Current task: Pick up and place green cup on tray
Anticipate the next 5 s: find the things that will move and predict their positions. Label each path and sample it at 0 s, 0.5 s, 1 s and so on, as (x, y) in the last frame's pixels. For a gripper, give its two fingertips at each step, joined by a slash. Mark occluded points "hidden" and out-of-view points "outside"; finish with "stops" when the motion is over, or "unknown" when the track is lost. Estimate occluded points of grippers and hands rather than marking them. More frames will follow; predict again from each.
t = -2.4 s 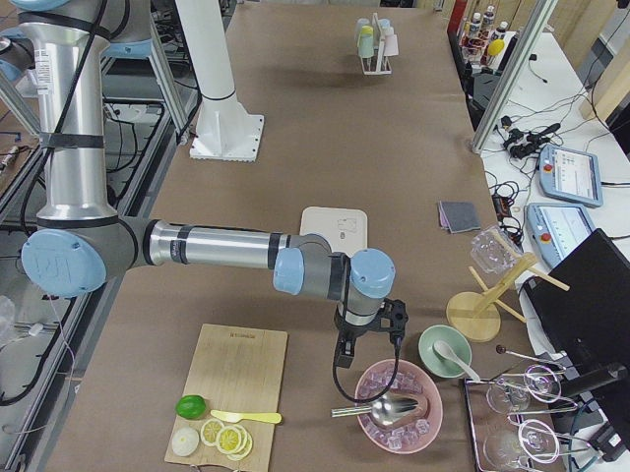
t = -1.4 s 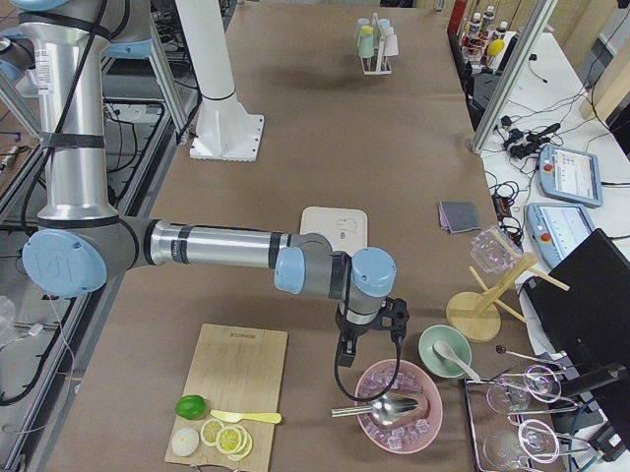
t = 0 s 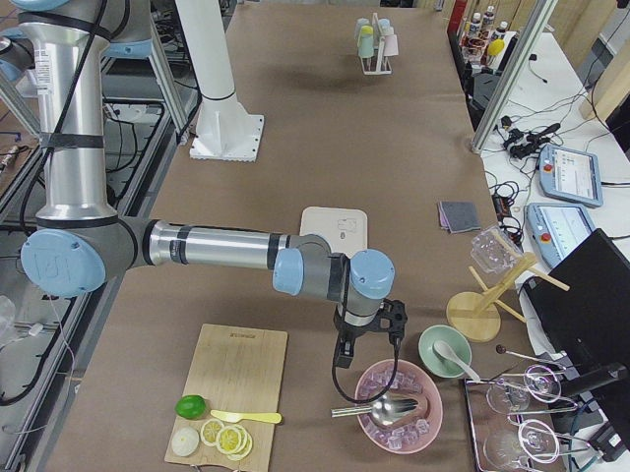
cream rectangular tray: (332, 248) (332, 248) (332, 248) (332, 248) (332, 248) (332, 248) (332, 248) (332, 248) (332, 248) (332, 248) (334, 230)
robot's left gripper: outside outside outside outside outside outside/(359, 8) (373, 4)/(358, 17) (376, 11)/(359, 23) (372, 20)/(354, 27) (370, 33)/(353, 35) (373, 36)/(357, 35)
robot's right gripper: (345, 325)/(341, 360) (344, 325)/(340, 360) (349, 318)/(346, 353) (349, 302)/(347, 336) (348, 292)/(349, 324) (355, 284)/(356, 312) (351, 279)/(351, 306) (345, 277)/(344, 304) (332, 277)/(331, 303) (328, 282)/(327, 300) (323, 289)/(323, 290)

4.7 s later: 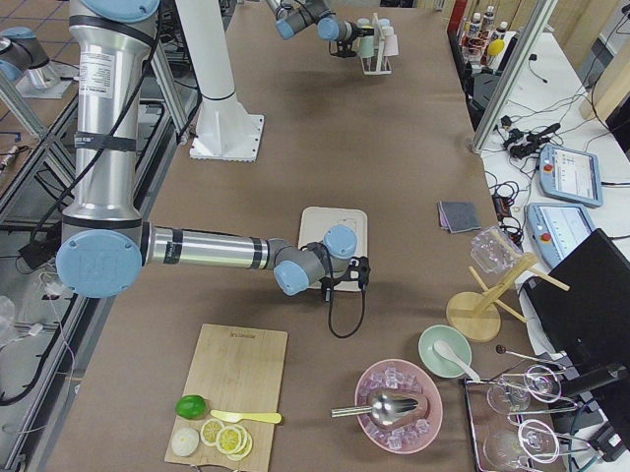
green cup: (366, 46) (366, 46) (366, 46) (366, 46) (366, 46) (366, 45) (366, 45) (367, 42) (369, 38) (371, 31) (373, 23)
cream rectangular tray: (332, 248) (336, 216) (341, 185) (345, 156) (348, 138) (345, 136) (342, 135) stops
robot's left gripper: (372, 35)/(355, 35) (374, 38)/(359, 36) (372, 46)/(357, 42) (371, 51)/(357, 47) (371, 54)/(357, 50) (371, 54)/(357, 50) (370, 54)/(360, 51) (371, 52)/(361, 49) (373, 47)/(363, 45) (375, 36)/(364, 35) (378, 28)/(367, 27)
robot's right gripper: (326, 285)/(325, 297) (324, 286)/(323, 287) (332, 248)/(332, 249) (343, 185)/(343, 187) (344, 165)/(344, 166) (341, 159)/(341, 160) (338, 159)/(338, 160) (336, 160)/(335, 169) (351, 171)/(348, 187) (361, 213)/(361, 232) (347, 275)/(348, 298)

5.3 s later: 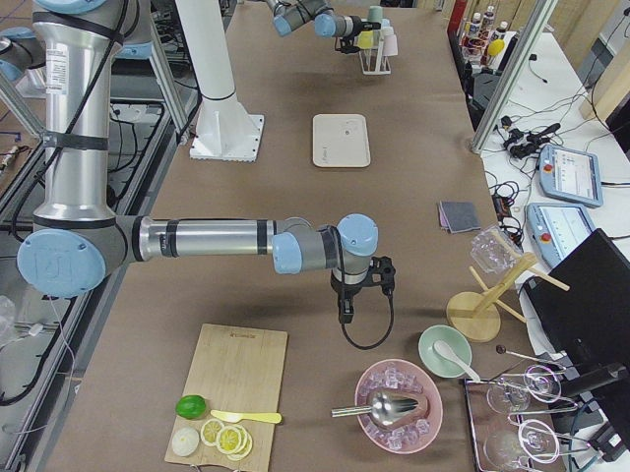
green cup: (374, 18) (377, 28) (379, 41) (378, 59) (374, 76) (365, 91) (358, 106) (356, 117) (353, 121) (350, 124) (347, 126)
robot's left gripper: (380, 28)/(369, 29) (384, 33)/(373, 37) (386, 40)/(376, 46) (386, 50)/(376, 60) (379, 75)/(367, 86) (367, 89)/(353, 99) (367, 106)/(352, 112) (363, 117)/(349, 121) (359, 121)/(346, 125) (355, 126)/(341, 129) (354, 127)/(341, 131)
robot's right gripper: (340, 297)/(342, 328) (336, 318)/(338, 352) (336, 316)/(337, 350) (339, 313)/(340, 347) (339, 315)/(340, 349) (338, 315)/(339, 349) (336, 315)/(337, 350) (334, 317)/(335, 351) (330, 321)/(330, 356) (329, 328)/(329, 362) (325, 332)/(324, 366)

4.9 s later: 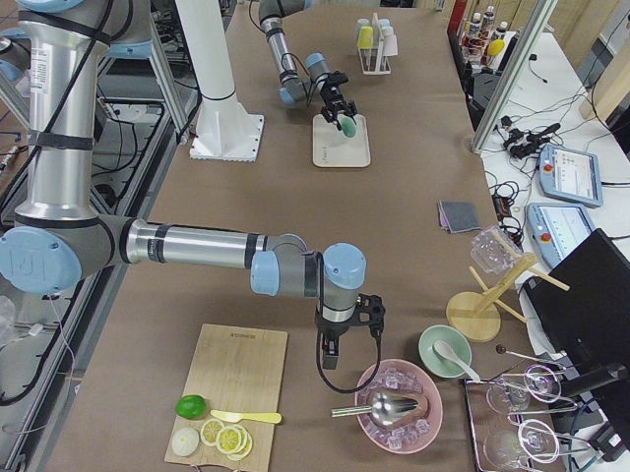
robot's left gripper: (354, 127)/(341, 131) (356, 123)/(338, 129) (355, 119)/(337, 125) (359, 113)/(340, 119) (374, 102)/(357, 113) (390, 74)/(374, 89) (397, 53)/(382, 71) (396, 45)/(381, 61) (392, 19)/(382, 30) outside/(369, 2) outside

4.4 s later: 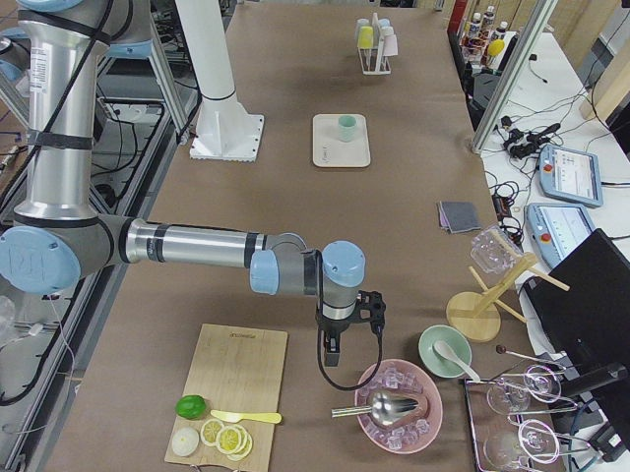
robot's left gripper: outside/(372, 5) outside outside stops

